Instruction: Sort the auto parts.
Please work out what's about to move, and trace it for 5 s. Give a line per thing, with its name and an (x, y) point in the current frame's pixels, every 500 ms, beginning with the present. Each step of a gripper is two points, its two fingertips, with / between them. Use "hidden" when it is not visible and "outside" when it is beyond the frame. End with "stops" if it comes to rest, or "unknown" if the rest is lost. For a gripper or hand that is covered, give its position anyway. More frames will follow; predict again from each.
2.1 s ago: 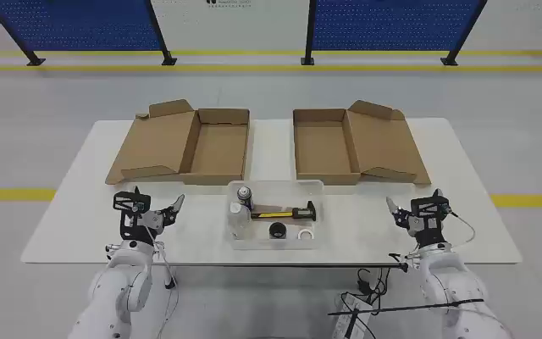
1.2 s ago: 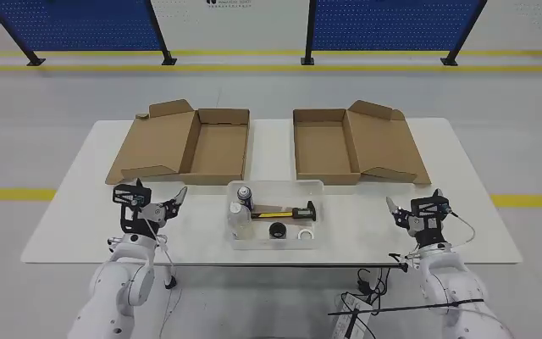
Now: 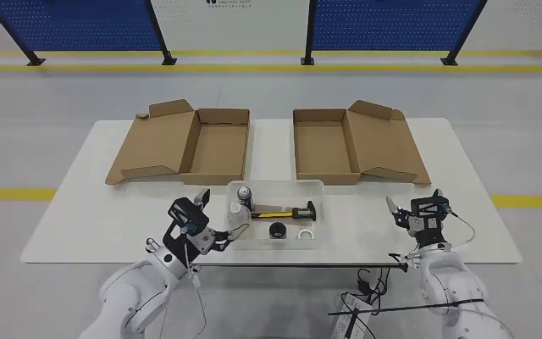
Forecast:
clear plastic bottle: (240, 221) (240, 221) (240, 221) (240, 220) (244, 216) (247, 211) (258, 202) (274, 190) (275, 188) (268, 182) (259, 170)
robot's left gripper: (210, 193)/(252, 235) (217, 206)/(258, 244) (223, 204)/(263, 236) (222, 204)/(264, 228) (230, 207)/(259, 224) (238, 204)/(259, 217) (248, 179)/(273, 193) (263, 167)/(286, 185) (259, 165)/(281, 184) (256, 161)/(280, 181) (248, 151)/(274, 167)

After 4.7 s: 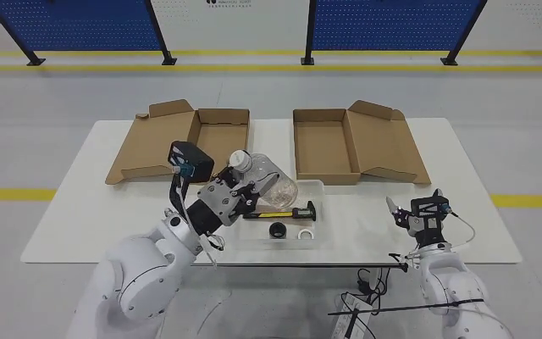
clear plastic bottle: (266, 180) (254, 164) (248, 158) (243, 148) (235, 143) (227, 144) (223, 146) (219, 146) (216, 148) (217, 150) (217, 152)
robot's left gripper: (254, 159)/(280, 179) (241, 146)/(267, 159) (237, 143)/(263, 154) (233, 132)/(259, 141) (223, 129)/(247, 136) (218, 131)/(241, 137) (217, 134)/(240, 140) (215, 128)/(237, 133) (211, 131)/(233, 134) (214, 136)/(234, 140) (214, 139)/(235, 143)

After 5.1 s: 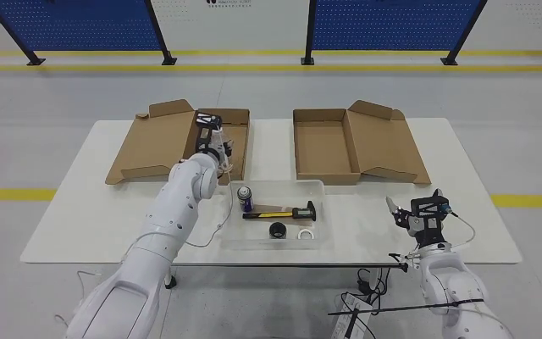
robot's left gripper: (214, 139)/(234, 144) (215, 141)/(235, 146) (216, 144)/(236, 150) (215, 148)/(234, 154) (209, 149)/(230, 153) (203, 148)/(237, 154) (199, 144)/(240, 151) (200, 135)/(243, 144) (220, 139)/(264, 158) (239, 168)/(277, 193) (238, 170)/(276, 194)

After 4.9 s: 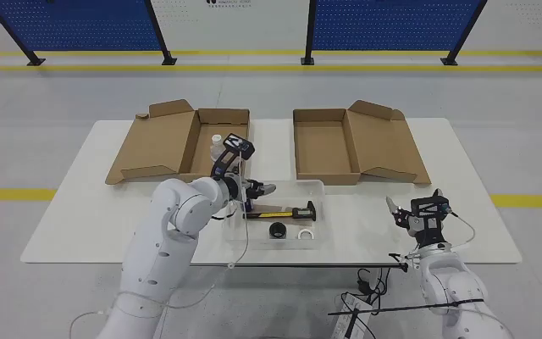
purple spray can: (246, 200) (246, 200) (246, 201) (246, 201) (246, 201) (247, 200) (248, 198) (249, 196) (254, 195) (266, 196) (273, 207)
robot's left gripper: (239, 168)/(277, 193) (234, 179)/(273, 199) (231, 185)/(270, 201) (236, 189)/(274, 204) (239, 192)/(269, 203) (236, 192)/(266, 203) (240, 195)/(261, 203) (244, 195)/(258, 200) (247, 187)/(262, 193) (262, 191)/(276, 200) (270, 197)/(283, 209)

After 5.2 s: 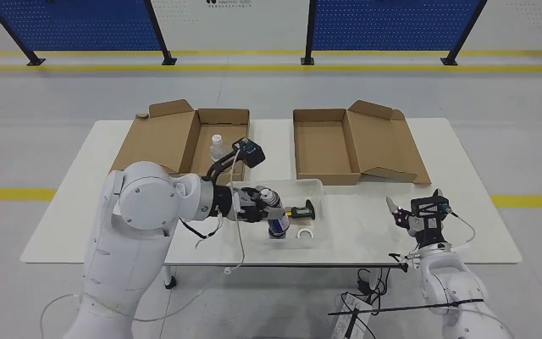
purple spray can: (275, 212) (276, 220) (273, 217) (262, 205) (233, 182) (218, 164) (213, 160) (205, 158) (198, 157) stops
robot's left gripper: (271, 202)/(283, 215) (274, 210)/(284, 226) (270, 210)/(280, 225) (260, 197)/(272, 210) (226, 176)/(242, 185) (212, 158)/(228, 163) (209, 156)/(225, 160) (203, 155)/(220, 159) (192, 153)/(208, 153) stops

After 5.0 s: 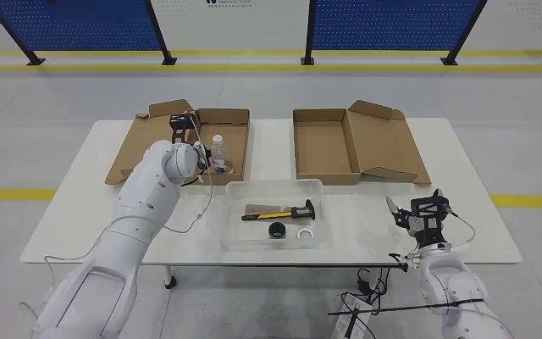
robot's left gripper: (196, 153)/(212, 152) (197, 157)/(212, 158) (197, 160)/(212, 160) (195, 161)/(213, 161) (185, 160)/(219, 160) (179, 151)/(221, 152) (173, 138)/(217, 138) (173, 123)/(220, 125) (225, 138)/(267, 155) (259, 179)/(288, 213) (261, 186)/(289, 218)

